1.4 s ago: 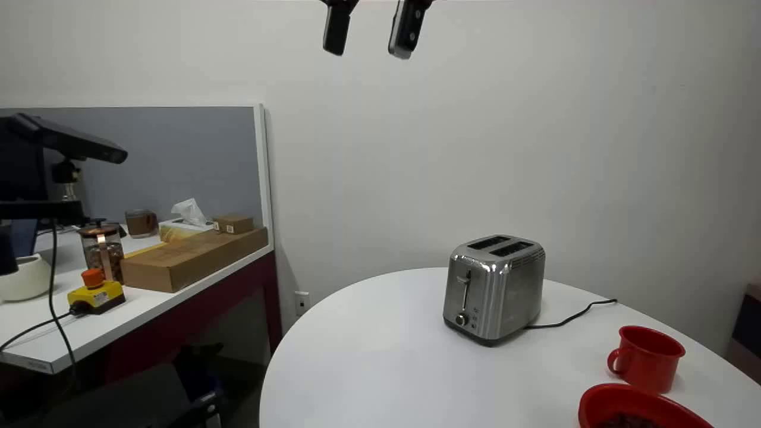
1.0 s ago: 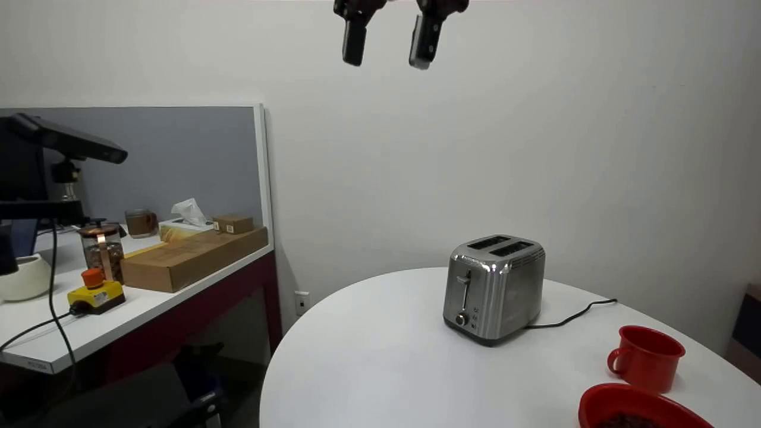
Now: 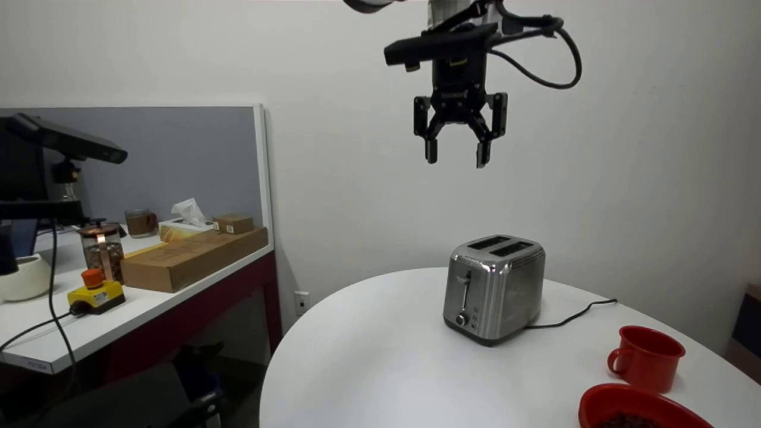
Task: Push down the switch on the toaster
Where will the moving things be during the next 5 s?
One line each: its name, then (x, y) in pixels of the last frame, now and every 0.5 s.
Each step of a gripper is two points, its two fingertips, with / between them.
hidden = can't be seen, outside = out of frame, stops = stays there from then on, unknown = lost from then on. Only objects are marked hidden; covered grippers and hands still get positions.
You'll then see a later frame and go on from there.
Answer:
toaster lever: (463, 279) (463, 279) (463, 279) (463, 279) (463, 280) (463, 289) (461, 309) stops
gripper: (482, 168)/(437, 165) (479, 212)/(463, 211) (471, 245)/(470, 245) (465, 254)/(465, 254) (465, 272)/(465, 272) (466, 284)/(465, 284) (465, 305)/(464, 305) (465, 308)/(464, 308) (464, 307)/(447, 301) (464, 293)/(427, 275) (465, 249)/(418, 233)

